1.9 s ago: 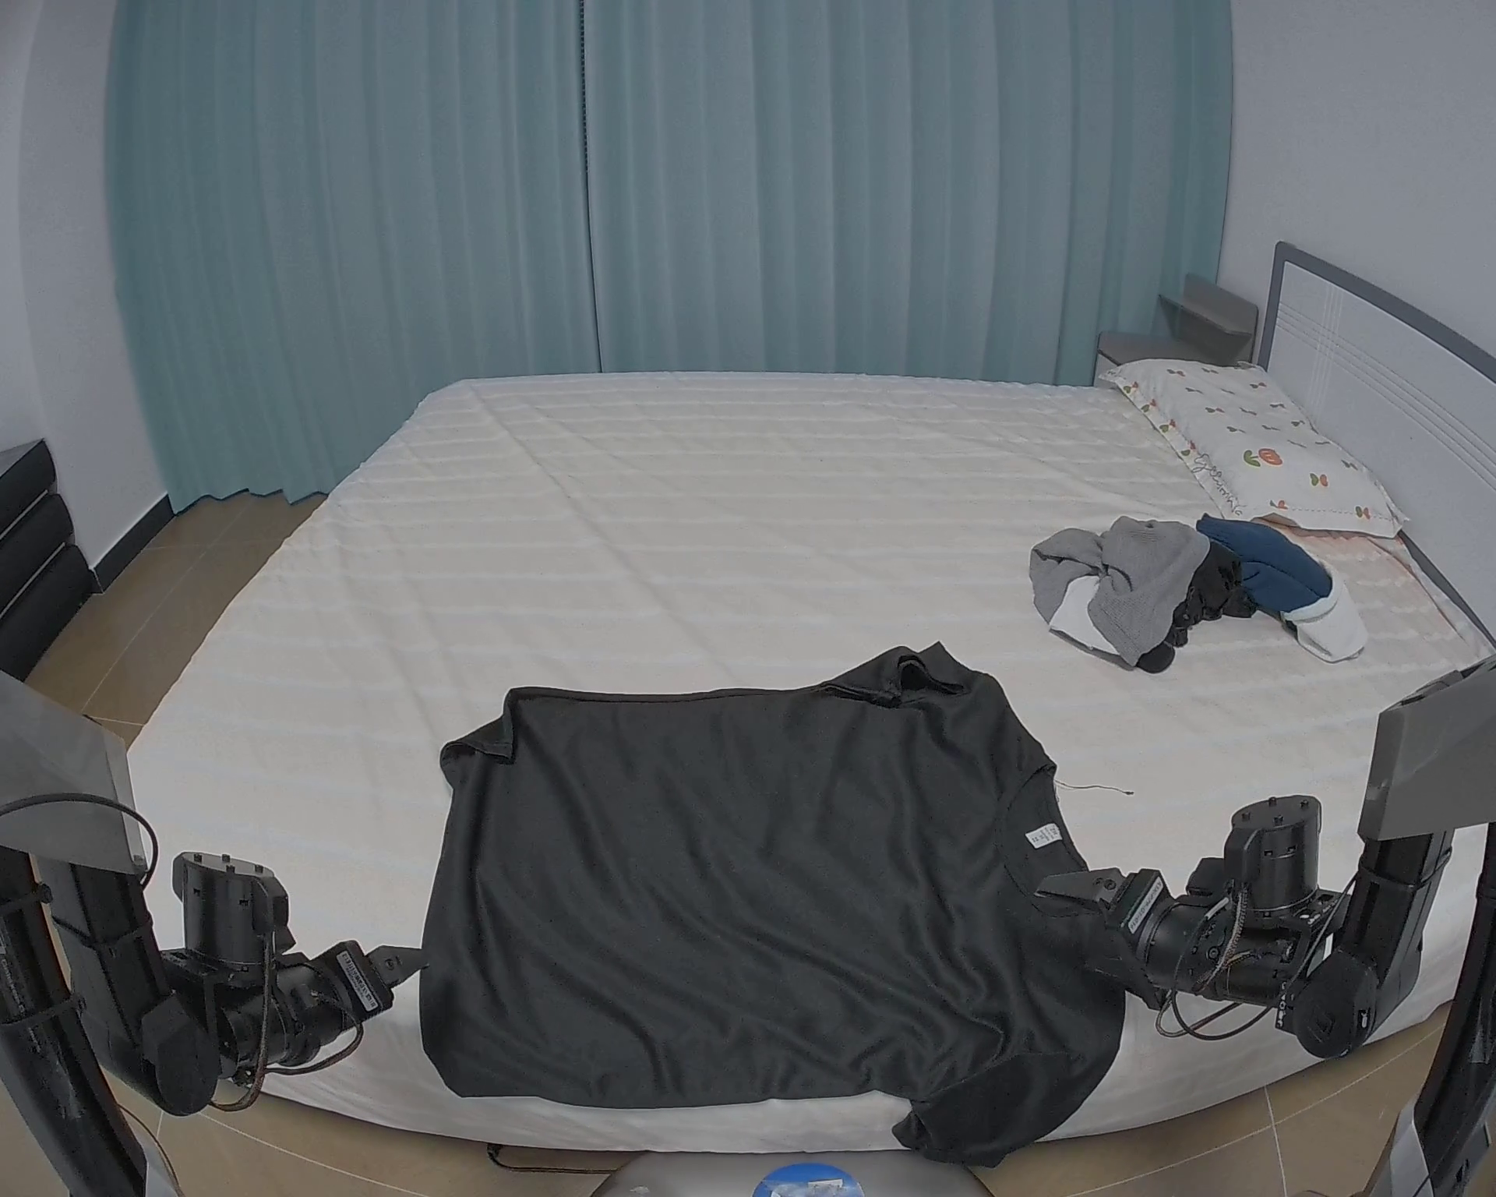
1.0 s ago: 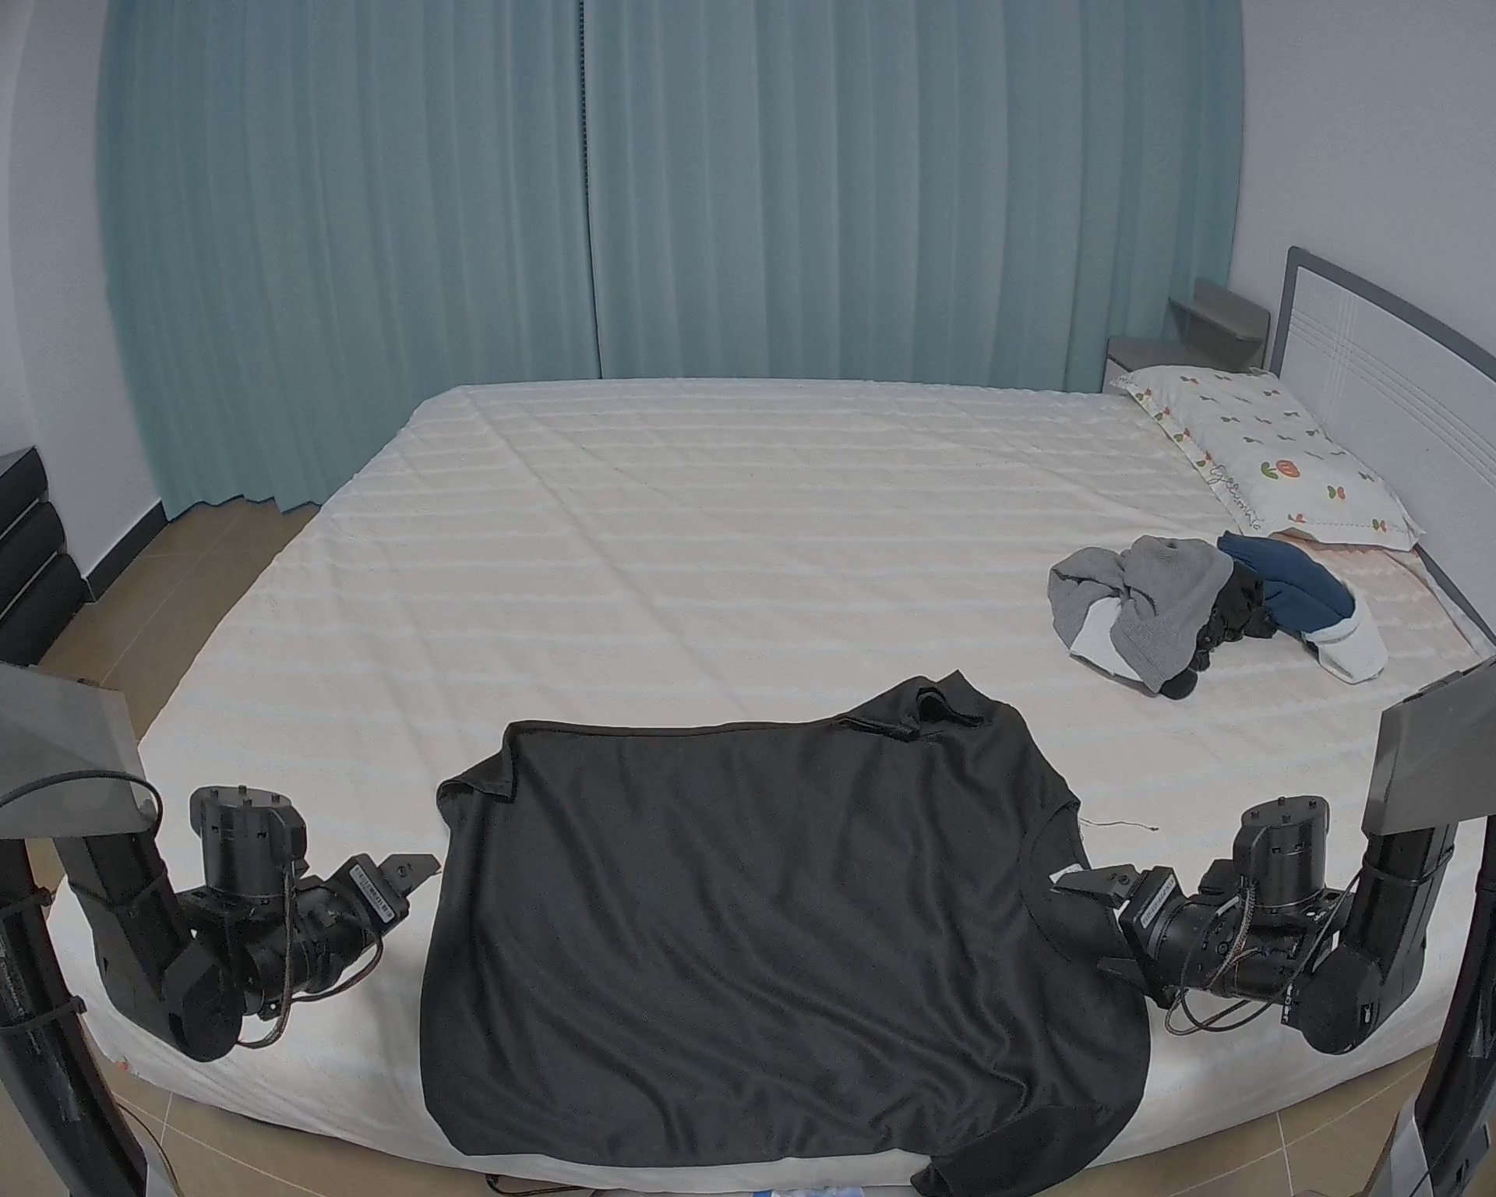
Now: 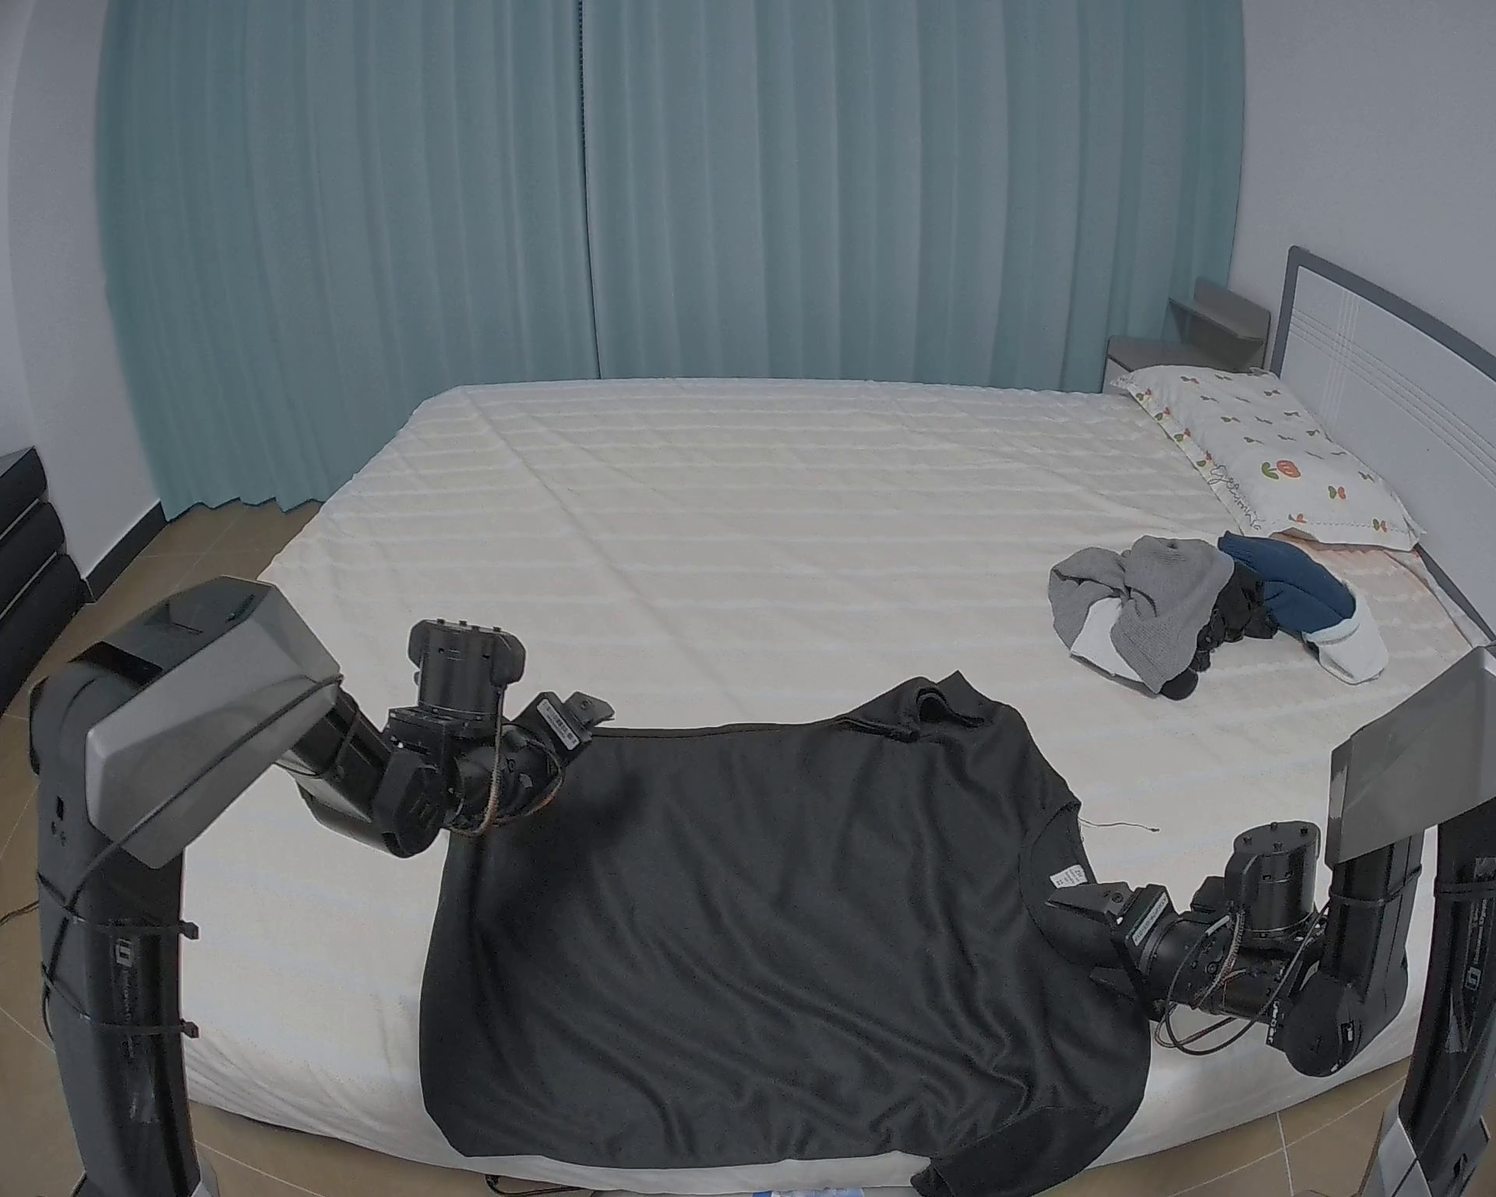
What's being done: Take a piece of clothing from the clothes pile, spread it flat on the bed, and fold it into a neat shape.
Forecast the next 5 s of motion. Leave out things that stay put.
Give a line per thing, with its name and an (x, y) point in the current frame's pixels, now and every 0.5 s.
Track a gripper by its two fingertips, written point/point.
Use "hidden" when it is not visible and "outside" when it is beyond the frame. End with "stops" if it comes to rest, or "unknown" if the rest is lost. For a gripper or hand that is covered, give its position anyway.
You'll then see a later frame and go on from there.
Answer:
robot's left gripper: (534, 784)/(605, 717) (523, 806)/(594, 743) (474, 742)/(536, 677) (428, 719)/(481, 651) (428, 735)/(489, 675) (427, 755)/(492, 703) (453, 703)/(457, 700) (450, 725)/(454, 721) (421, 763)/(484, 711) (445, 735)/(453, 729) (438, 707)/(441, 704)

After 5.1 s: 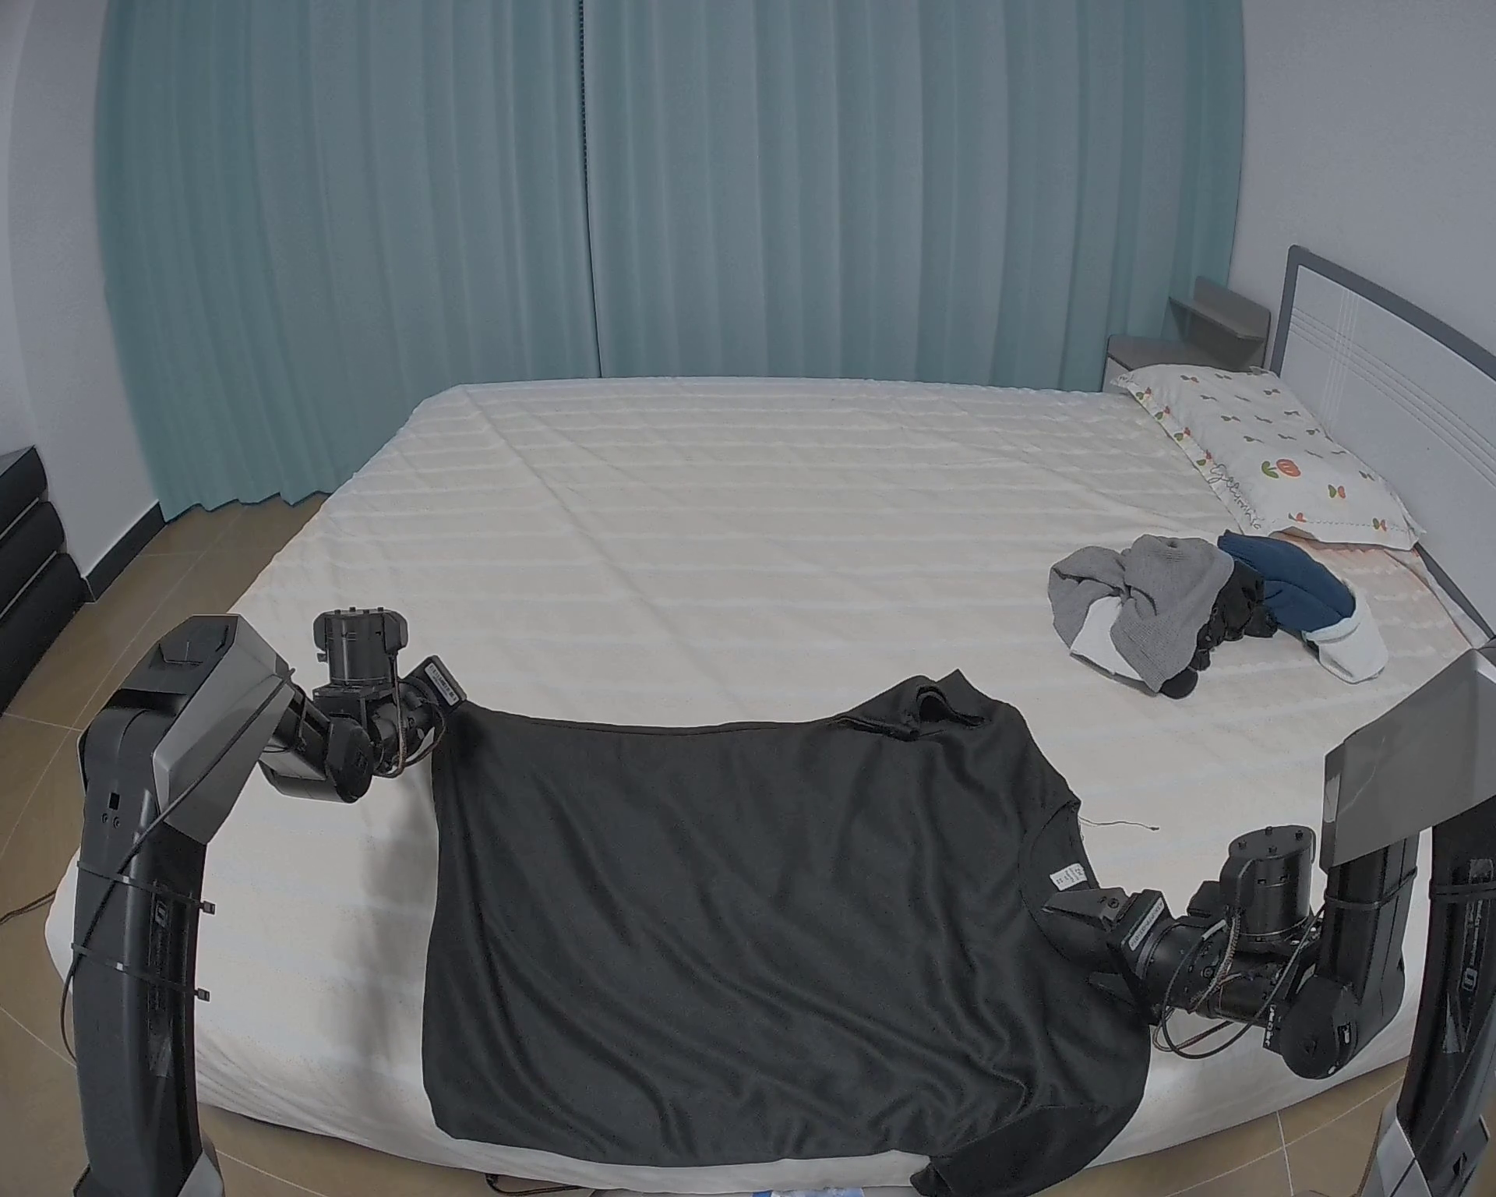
black T-shirt: (776, 937) (774, 928) (774, 935) (774, 935) (769, 888) (769, 842) (769, 837) (762, 841) (755, 846) stops
robot's left gripper: (436, 696)/(440, 693) (421, 682)/(424, 679) (413, 694)/(426, 683) (388, 740)/(443, 676) (376, 831)/(433, 762) (396, 941)/(461, 881) (415, 964)/(493, 915) (450, 961)/(455, 959) (415, 989)/(419, 987) (404, 999)/(409, 997) (408, 1004)/(413, 1002)
robot's right gripper: (1055, 894)/(1095, 966) (1055, 893)/(1095, 966) (1055, 893)/(1095, 966) (1056, 893)/(1095, 966) (1056, 893)/(1095, 966) (1056, 893)/(1096, 966) (1056, 893)/(1096, 966) (1057, 892)/(1096, 966) (1059, 889)/(1100, 962) (1069, 884)/(1122, 942) (1069, 920)/(1096, 942)

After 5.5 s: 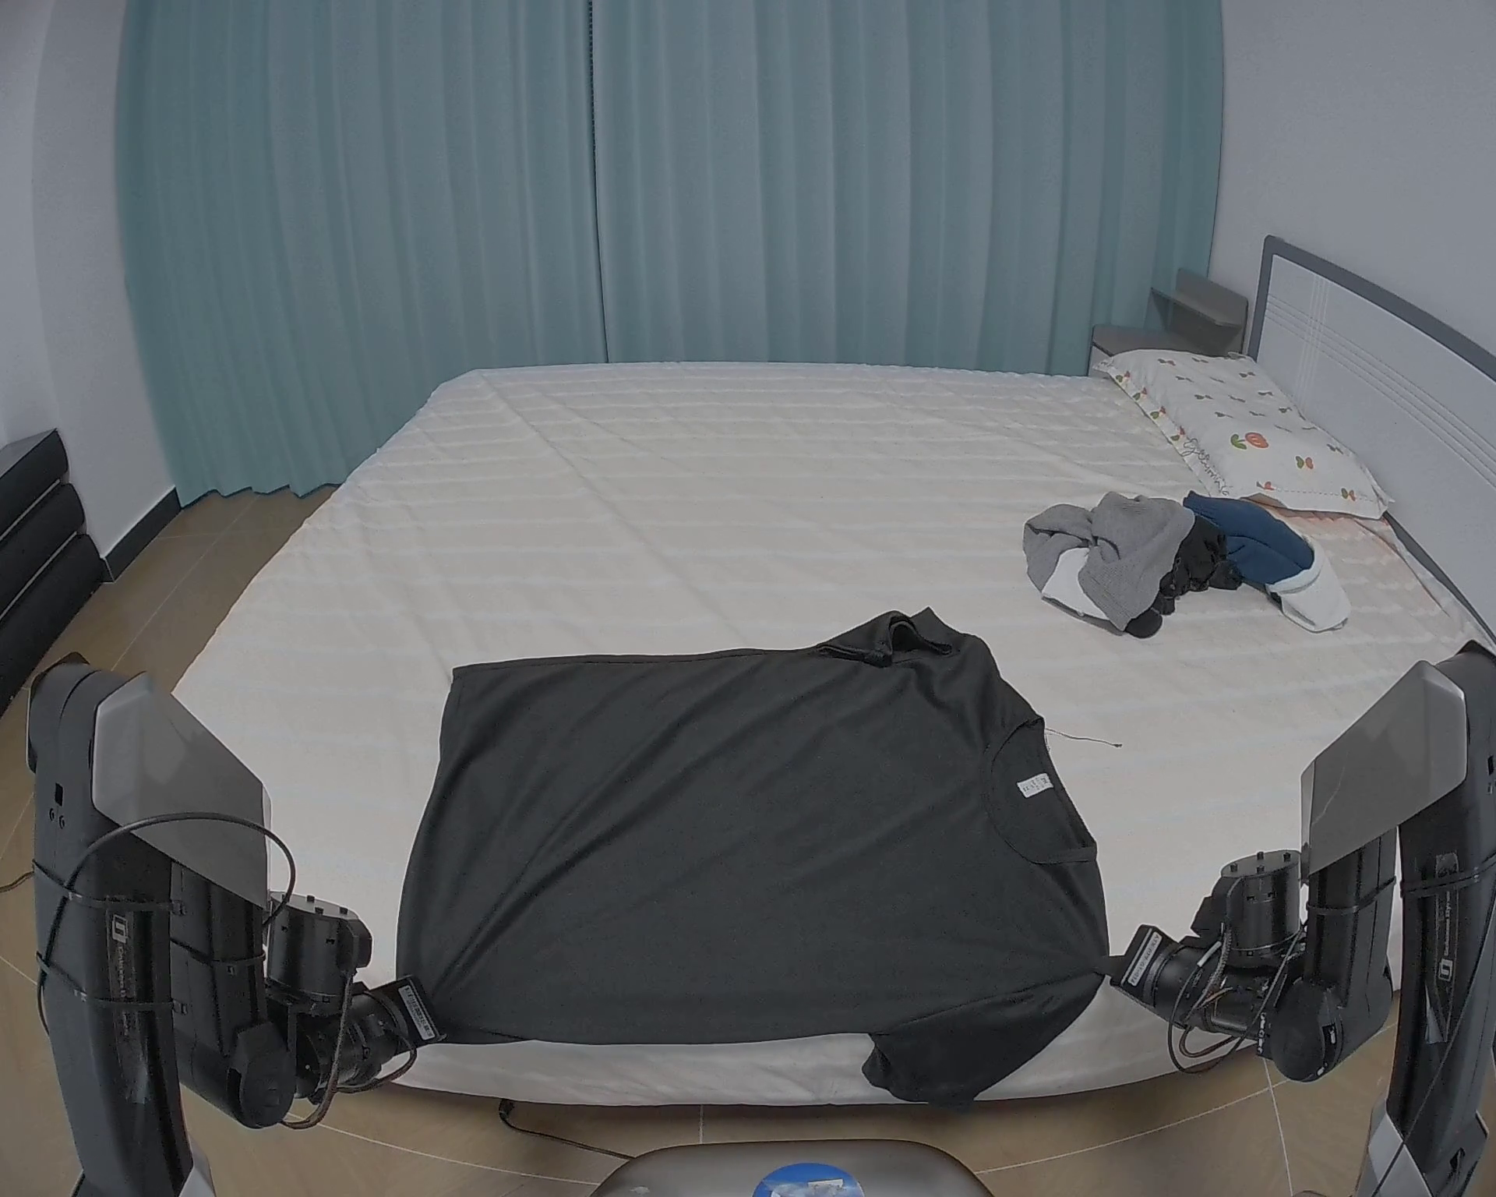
black T-shirt: (753, 851) (753, 851) (753, 851) (777, 873) (808, 901) (832, 926) (834, 936) stops
robot's left gripper: (411, 1012)/(416, 1010) (394, 1020)/(446, 1002) (368, 1000)/(454, 966) (367, 995)/(449, 956) (380, 989)/(464, 951) (403, 984)/(486, 943) (418, 981)/(497, 935) (422, 985)/(500, 938) stops
robot's right gripper: (1106, 954)/(1109, 957) (1080, 923)/(1135, 964) (1097, 871)/(1149, 929) (1101, 847)/(1151, 908) (1077, 811)/(1128, 871) (1018, 727)/(1076, 792) (958, 648)/(1025, 707) (939, 653)/(1005, 706) (971, 554)/(1025, 601) (1027, 601)/(1081, 649) (1051, 656)/(1111, 690)

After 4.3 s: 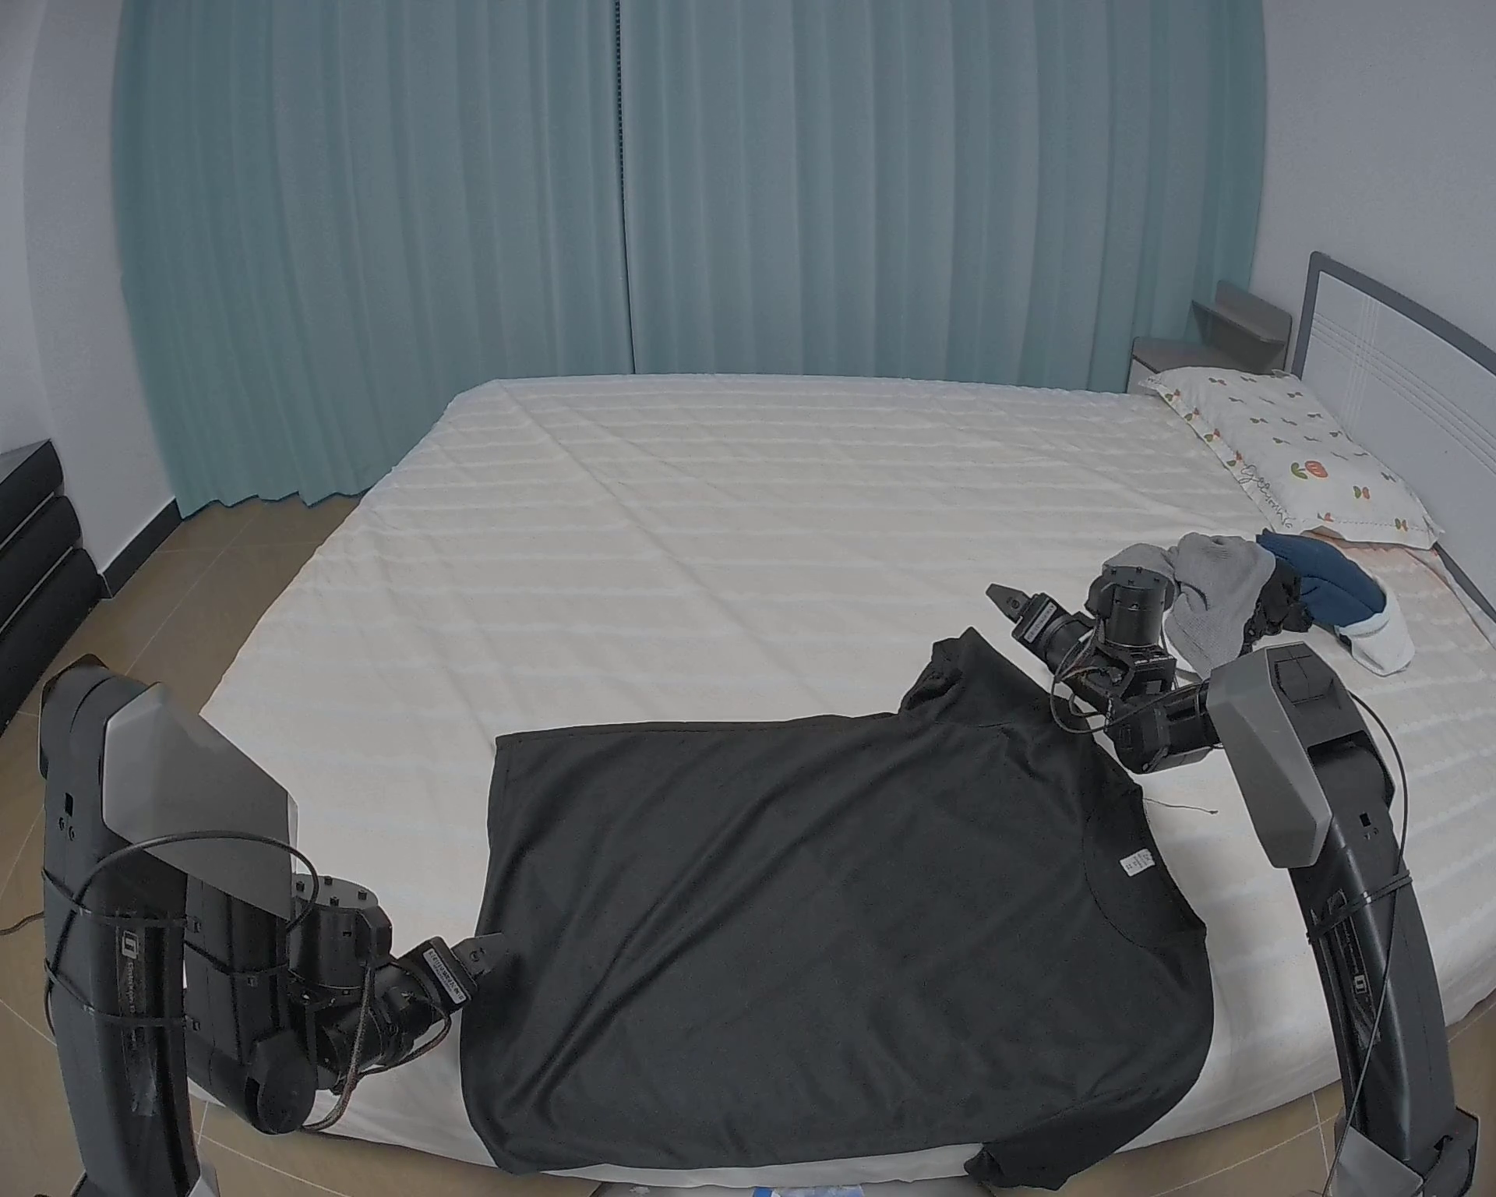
robot's left gripper: (422, 992)/(500, 945) (422, 994)/(500, 947) (422, 996)/(500, 949) (422, 993)/(500, 946) (433, 910)/(506, 859) (468, 789)/(540, 735) (473, 762)/(541, 712) (505, 727)/(509, 724) (482, 684)/(486, 681) stops
robot's right gripper: (1009, 583)/(1062, 630) (1047, 625)/(1104, 668) (1045, 671)/(1106, 702) (1075, 678)/(1079, 680) (1066, 671)/(1091, 686) (1047, 663)/(1104, 702) (1042, 670)/(1099, 709) (1040, 668)/(1097, 706) (1037, 655)/(1093, 695) (1028, 665)/(1084, 704) (1052, 690)/(1056, 692)

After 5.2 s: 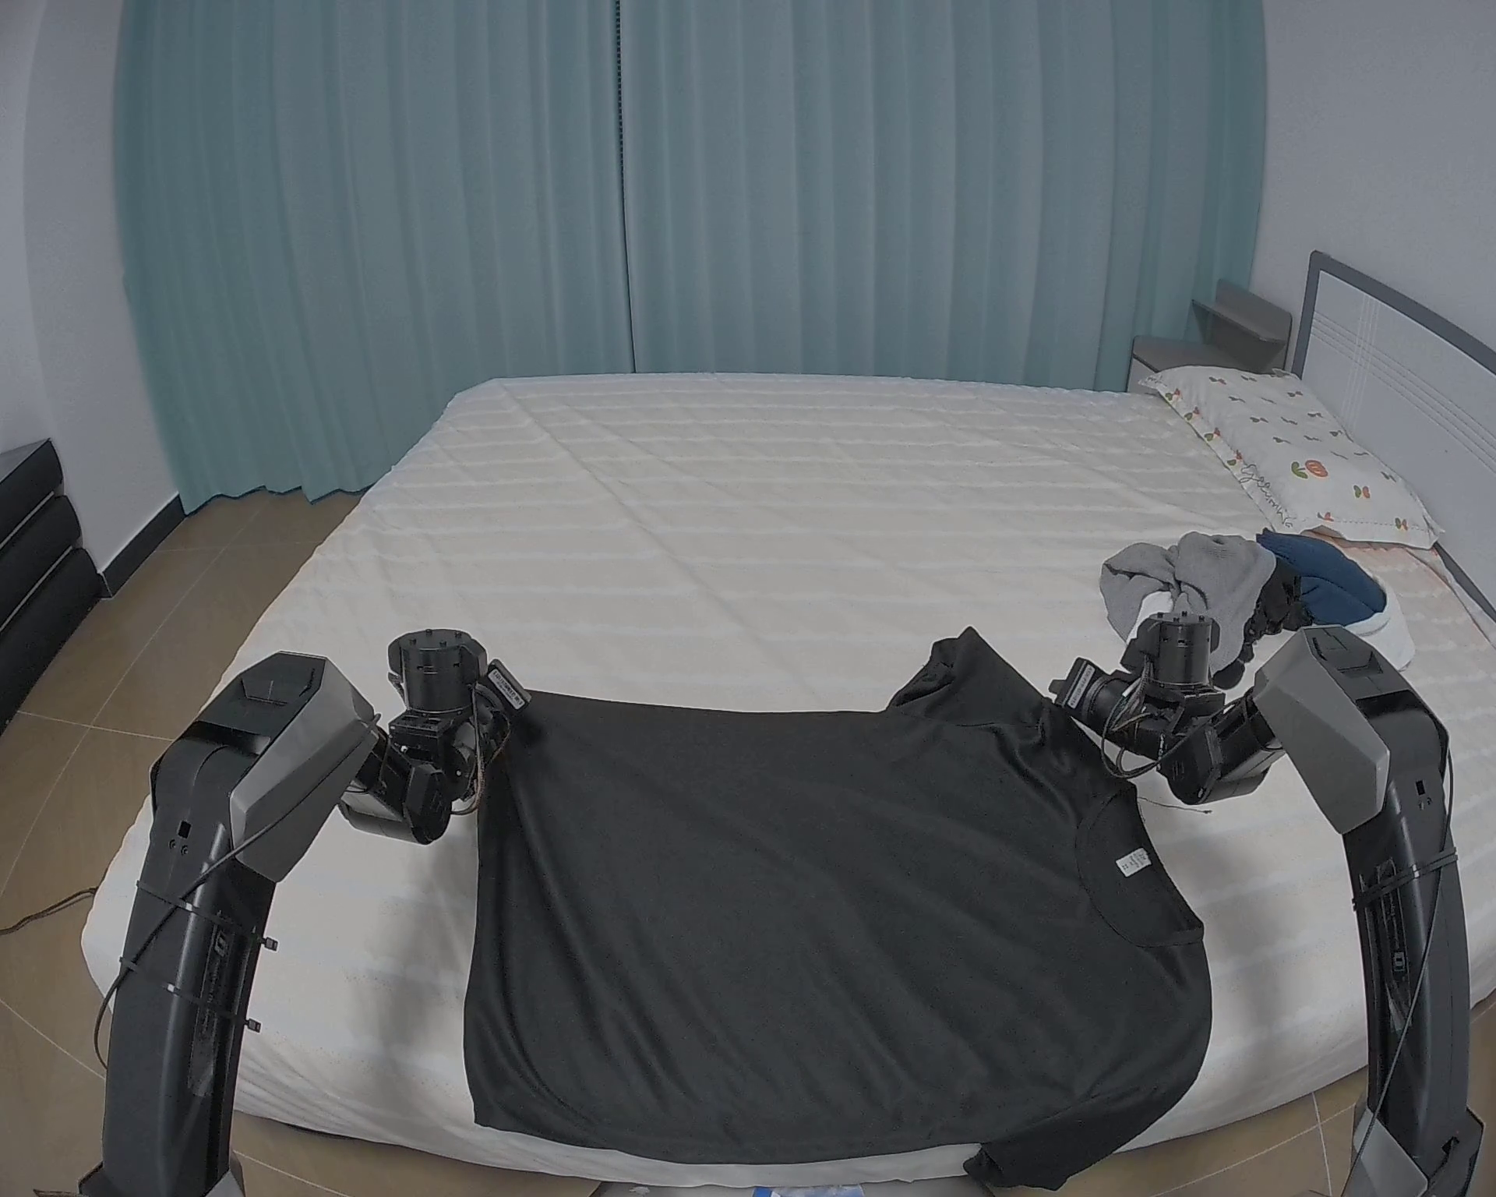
black T-shirt: (830, 928) (830, 928) (830, 928) (830, 928) (830, 922) (830, 916) (830, 912) (830, 912) (829, 904) (826, 864) (797, 858)
robot's left gripper: (485, 688)/(489, 685) (485, 687)/(489, 683) (485, 691)/(489, 688) (485, 690)/(489, 687) (485, 677)/(489, 674) (480, 673)/(483, 670) (458, 710)/(516, 665) (430, 728)/(496, 672) (413, 814)/(486, 757) (442, 927)/(518, 868) (456, 959)/(534, 900)
robot's right gripper: (1059, 675)/(1062, 677) (1053, 677)/(1075, 691) (1021, 689)/(1083, 718) (1055, 701)/(1058, 702) (1076, 666)/(1080, 668) (1083, 656)/(1086, 658) (1051, 660)/(1103, 690) (1084, 686)/(1144, 727) (1105, 783)/(1163, 833) (1104, 866)/(1153, 926) (1088, 903)/(1141, 960)

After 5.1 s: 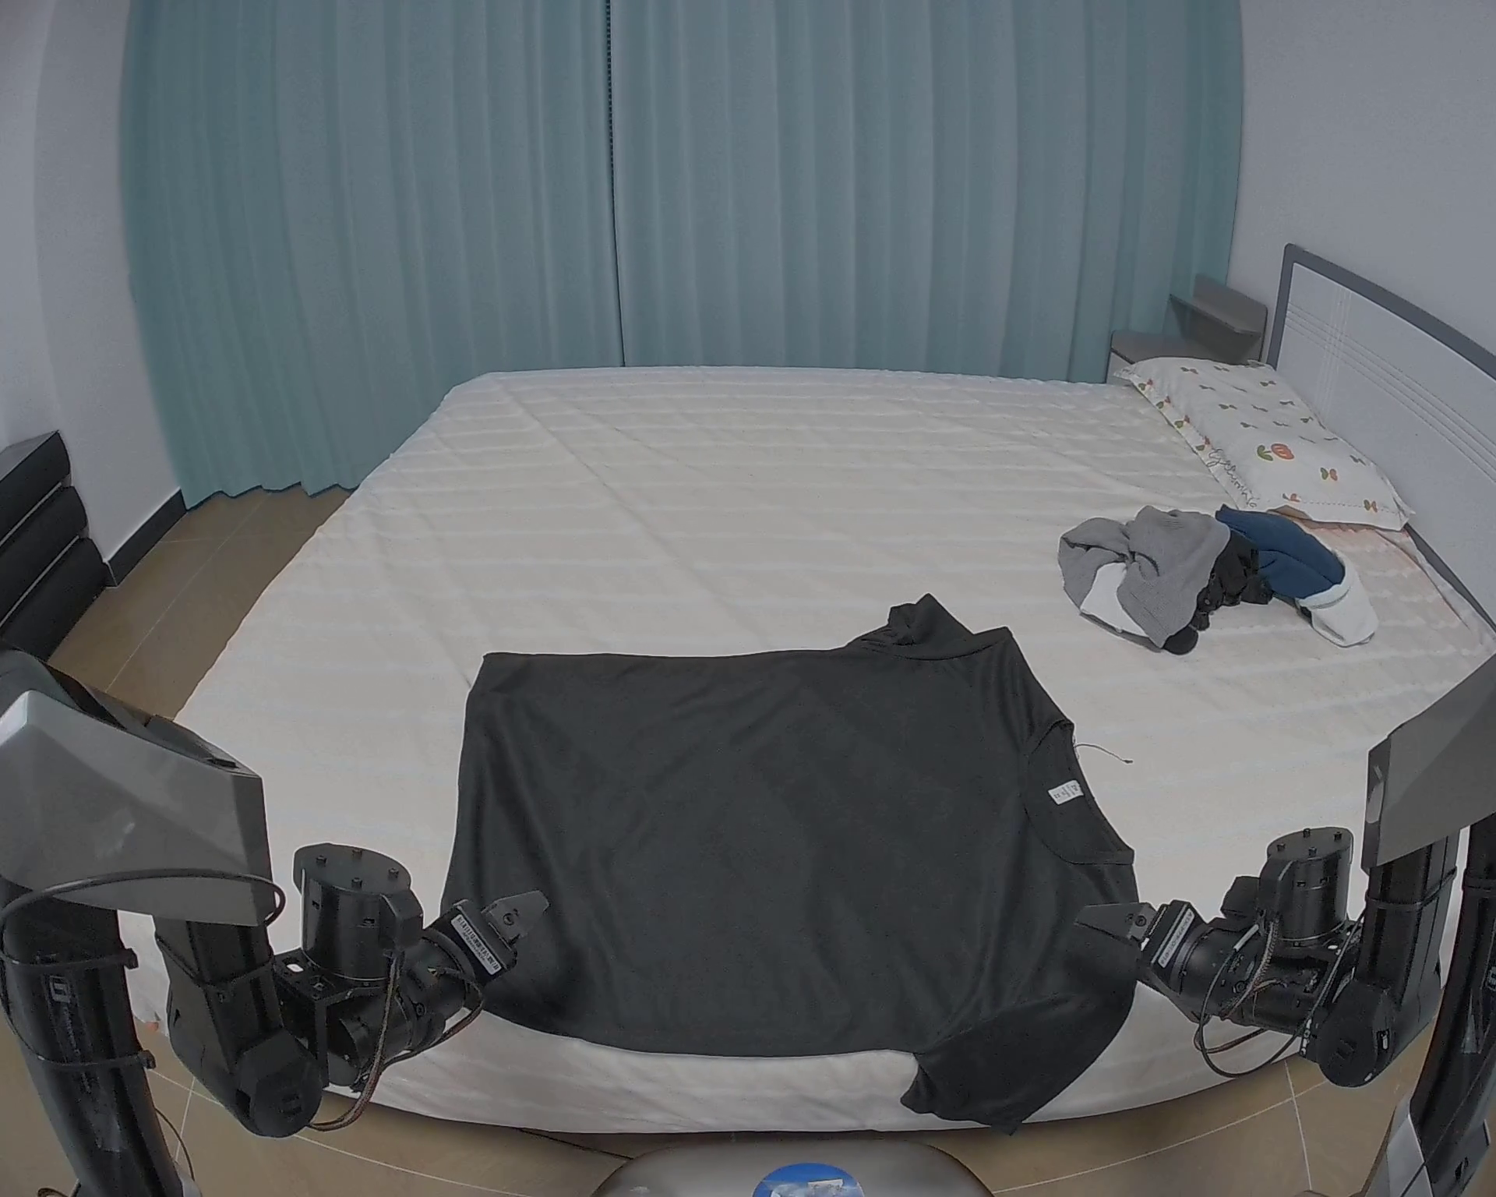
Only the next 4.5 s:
robot's left gripper: (458, 961)/(537, 902) (417, 989)/(499, 931) (445, 1059)/(524, 997) (437, 1030)/(508, 966) (396, 1004)/(462, 936) (436, 1028)/(501, 957) (439, 986)/(503, 916) (376, 969)/(455, 912) (369, 991)/(458, 944) (361, 999)/(430, 942)

